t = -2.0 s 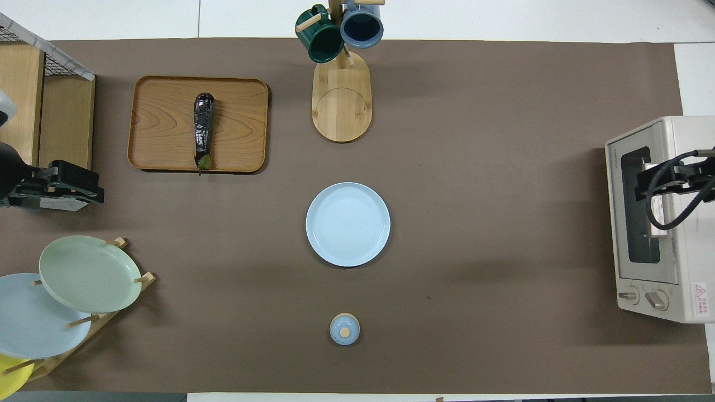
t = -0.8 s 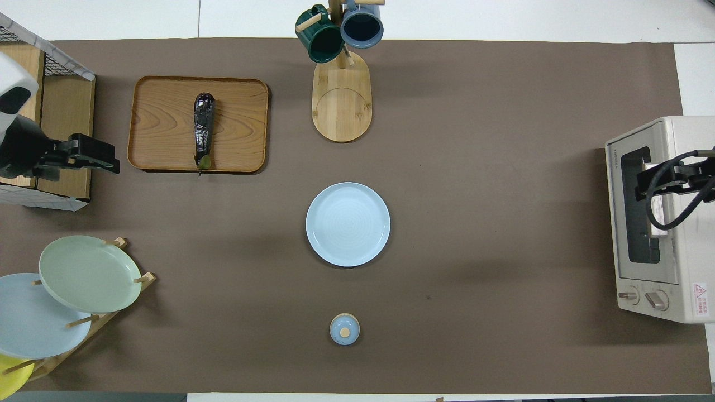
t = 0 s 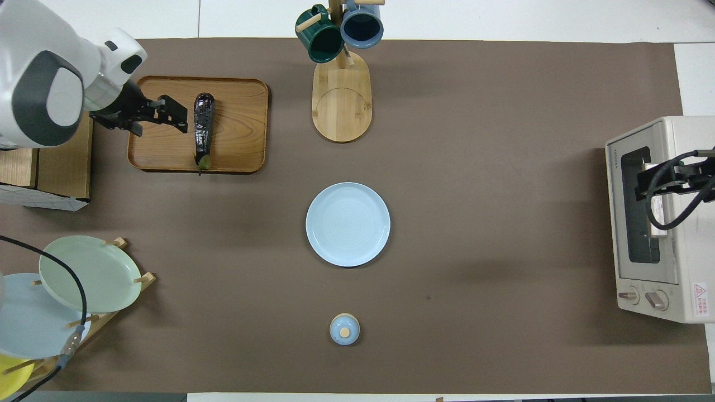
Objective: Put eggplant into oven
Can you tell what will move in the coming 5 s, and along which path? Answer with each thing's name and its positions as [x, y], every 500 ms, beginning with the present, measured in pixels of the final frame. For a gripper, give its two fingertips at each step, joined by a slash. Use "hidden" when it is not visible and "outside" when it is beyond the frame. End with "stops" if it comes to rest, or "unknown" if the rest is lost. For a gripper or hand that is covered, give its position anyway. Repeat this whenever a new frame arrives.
dark purple eggplant: [203, 131] [203, 131] [203, 131] [202, 128] [198, 123] [214, 139] [272, 183] [325, 215] [348, 227] stops
oven door with glass window: [641, 204] [641, 204] [641, 204] [641, 204] [641, 204] [625, 205] [597, 207] [583, 209] stops
robot's left gripper: [186, 126]/[145, 129] [210, 122]/[173, 122] [218, 130]/[182, 129] [217, 130]/[184, 129] [205, 128]/[192, 128] [206, 127]/[191, 129] [293, 189]/[277, 191] [353, 227]/[338, 229] [353, 222]/[339, 224] [354, 219]/[329, 222] [262, 184]/[217, 188]
robot's right gripper: [704, 194]/[641, 193] [678, 181]/[645, 181] [646, 192]/[646, 192] [654, 198]/[654, 198] [656, 202]/[656, 202] [634, 202]/[633, 202] [557, 200]/[556, 200] [533, 202]/[533, 202] [528, 193]/[527, 193] [514, 184]/[509, 184] [452, 185]/[441, 185]

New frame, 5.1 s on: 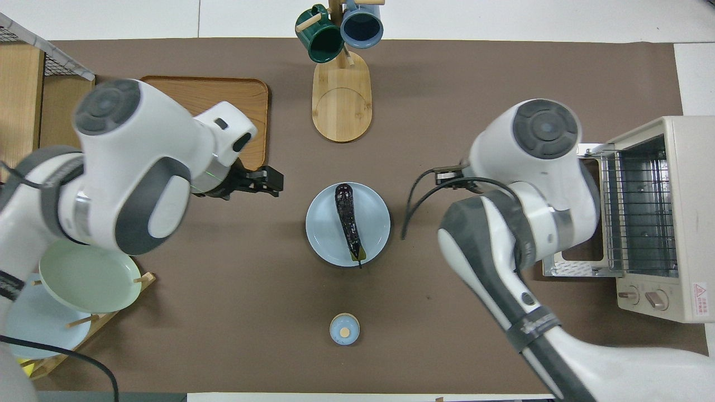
dark purple eggplant: [349, 222] [349, 222] [351, 222] [347, 219] [346, 219] [348, 220] [355, 224] [413, 201] [514, 178] [599, 190] [646, 199]
light blue plate: [347, 224] [347, 224] [347, 224] [346, 221] [346, 221] [348, 223] [353, 227] [411, 205] [513, 183] [595, 195] [639, 204]
robot's left gripper: [238, 175]/[192, 180] [145, 149]/[94, 154] [120, 165]/[64, 169] [116, 170]/[59, 174] [101, 182]/[40, 184] stops
robot's right gripper: [425, 189]/[414, 189] [325, 213]/[316, 213] [317, 223]/[304, 223] [319, 231]/[306, 231] [315, 227]/[301, 228] [318, 232]/[306, 232] [319, 235]/[317, 236] [370, 209]/[369, 209] [537, 172]/[536, 172] [575, 201]/[574, 202] [598, 214]/[596, 214]

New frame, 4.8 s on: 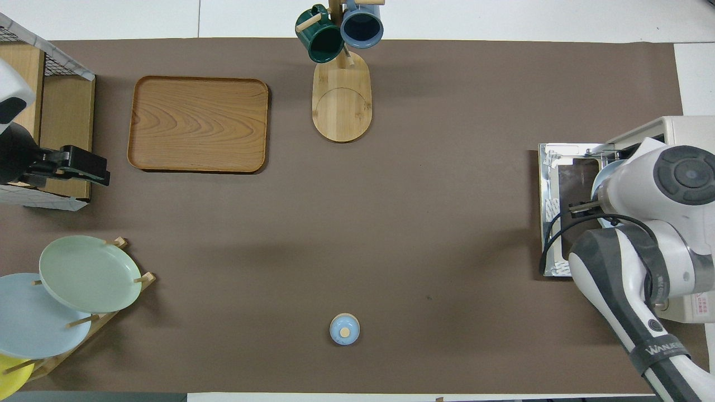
light blue plate: [637, 201] [641, 206] [646, 207] [648, 208] [648, 208] [648, 208] hidden [661, 208] stops
oven door with glass window: [579, 210] [579, 210] [579, 210] [579, 210] [579, 210] [591, 208] [624, 205] [641, 204] stops
robot's right gripper: [596, 208]/[594, 209] [597, 214]/[593, 215] [558, 204]/[557, 204] [522, 203]/[522, 203] [532, 203]/[532, 204] [544, 199]/[544, 199] [628, 186]/[627, 186] [654, 183]/[654, 183] [670, 185]/[654, 188] [693, 180]/[635, 194] [703, 180]/[644, 193]

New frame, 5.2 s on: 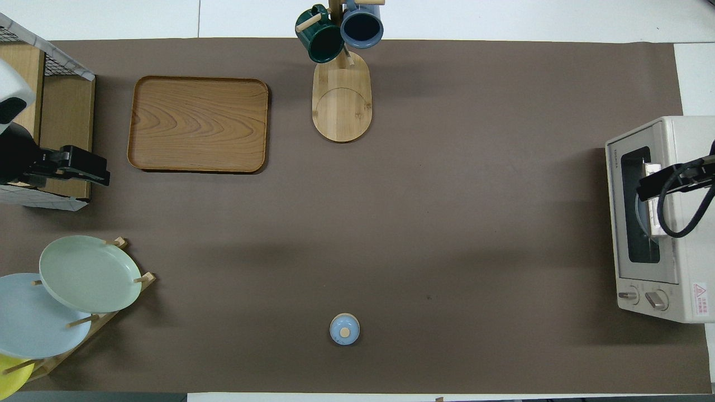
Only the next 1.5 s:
robot's right gripper: [703, 180]/[644, 193] [713, 178]/[652, 188] [708, 180]/[646, 184] [708, 178]/[646, 178]

